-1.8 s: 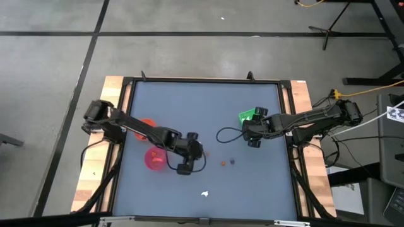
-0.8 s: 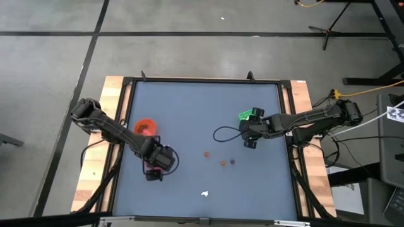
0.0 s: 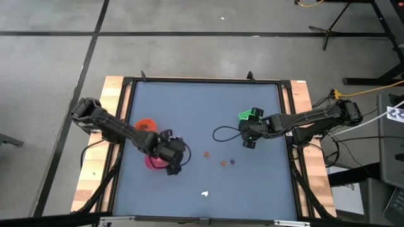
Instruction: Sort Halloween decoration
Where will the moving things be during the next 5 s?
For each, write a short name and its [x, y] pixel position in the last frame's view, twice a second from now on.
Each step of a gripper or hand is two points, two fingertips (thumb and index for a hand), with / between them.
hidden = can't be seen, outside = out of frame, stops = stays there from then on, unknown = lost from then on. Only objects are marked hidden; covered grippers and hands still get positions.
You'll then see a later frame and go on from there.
robot's left gripper: [178, 149]/[180, 157] [204, 141]/[206, 149] [210, 150]/[211, 157] [208, 153]/[209, 160] [207, 153]/[208, 159] stops

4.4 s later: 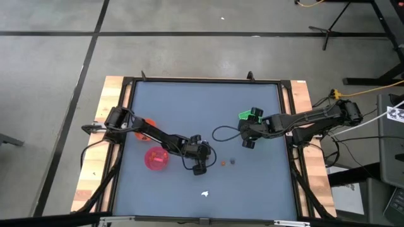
robot's left gripper: [207, 154]/[208, 158] [207, 154]/[207, 157] [184, 154]/[184, 158] [157, 157]/[158, 161] [156, 154]/[158, 161] [159, 155]/[161, 162] stops
robot's right gripper: [242, 130]/[244, 122] [242, 130]/[244, 122] [242, 130]/[244, 122] [242, 138]/[243, 130] [236, 149]/[236, 141] [235, 165]/[233, 157] [232, 165]/[230, 157] [233, 165]/[231, 158] [232, 164]/[231, 160] [232, 165]/[231, 161] [222, 163]/[221, 159]

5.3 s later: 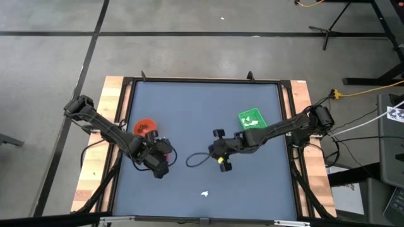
small black spider decoration: hidden hidden [193, 140] [190, 143] [190, 146] [190, 149] stops
robot's left gripper: [165, 149]/[167, 156] [181, 140]/[183, 147] [189, 137]/[191, 145] [193, 137]/[194, 145] [195, 137]/[196, 145] [193, 140]/[194, 149] [194, 143]/[195, 151] [194, 144]/[196, 152] [195, 145]/[196, 152] [196, 148]/[196, 151] [196, 148]/[196, 151]
robot's right gripper: [211, 155]/[211, 151] [198, 144]/[198, 140] [191, 141]/[192, 138] [190, 143]/[191, 140] [189, 145]/[190, 142] [192, 150]/[191, 147] [192, 151]/[191, 148] stops

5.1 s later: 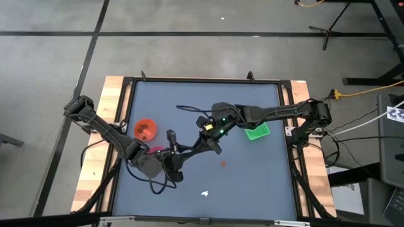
robot's left gripper: [196, 148]/[196, 151] [196, 148]/[196, 151] [193, 145]/[193, 147] [183, 134]/[183, 136] [158, 129]/[158, 131] [148, 127]/[149, 129] [146, 125]/[148, 129] [146, 124]/[149, 130] [147, 124]/[151, 130] [161, 120]/[166, 126] [189, 131]/[192, 138]
robot's right gripper: [193, 153]/[192, 151] [196, 156]/[193, 151] [201, 152]/[199, 147] [204, 134]/[204, 128] [204, 134]/[204, 127] [204, 133]/[204, 126] [203, 131]/[204, 124] [203, 131]/[204, 124] [204, 131]/[204, 124] [214, 125]/[214, 118] [234, 120]/[235, 110]

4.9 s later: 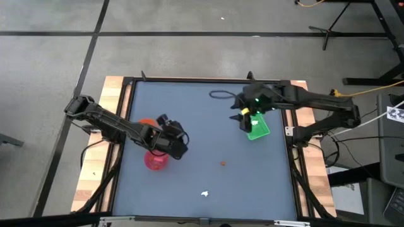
small orange pumpkin: [223, 163] [223, 163] [223, 163] [223, 163] [223, 163] [223, 163] [223, 163] [223, 163] [223, 163] [221, 163] [216, 159]
robot's left gripper: [180, 125]/[185, 132] [200, 155]/[201, 164] [206, 181]/[204, 190] [205, 182]/[203, 190] [205, 181]/[203, 189] [205, 181]/[203, 189] [205, 180]/[203, 189] [205, 180]/[203, 188] [205, 180]/[204, 188] [205, 179]/[204, 188] [208, 170]/[207, 179]
robot's right gripper: [229, 119]/[230, 110] [236, 128]/[236, 118] [236, 129]/[236, 119] [236, 138]/[236, 128] [233, 157]/[231, 148] [228, 164]/[225, 156] [223, 168]/[219, 160] [223, 168]/[219, 160] [222, 167]/[220, 163] [221, 167]/[219, 163] [215, 163]/[214, 159]

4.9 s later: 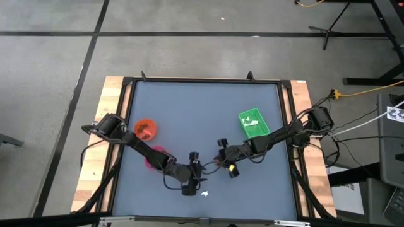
small orange pumpkin: [216, 160] [214, 151] [215, 141] [216, 137] [214, 137] [212, 136] [210, 136] [210, 136] hidden hidden hidden
human hand: outside outside outside outside outside outside outside [292, 37]/[298, 43] [240, 13]/[244, 18] outside outside
robot's left gripper: [208, 171]/[207, 180] [210, 161]/[211, 169] [204, 152]/[206, 160] [193, 142]/[195, 149] [206, 134]/[209, 140] [210, 132]/[213, 138] [211, 133]/[214, 138] stops
robot's right gripper: [216, 164]/[214, 160] [213, 153]/[213, 149] [214, 142]/[214, 138] [215, 138]/[215, 134] [212, 138]/[212, 134] [209, 137]/[210, 133] stops

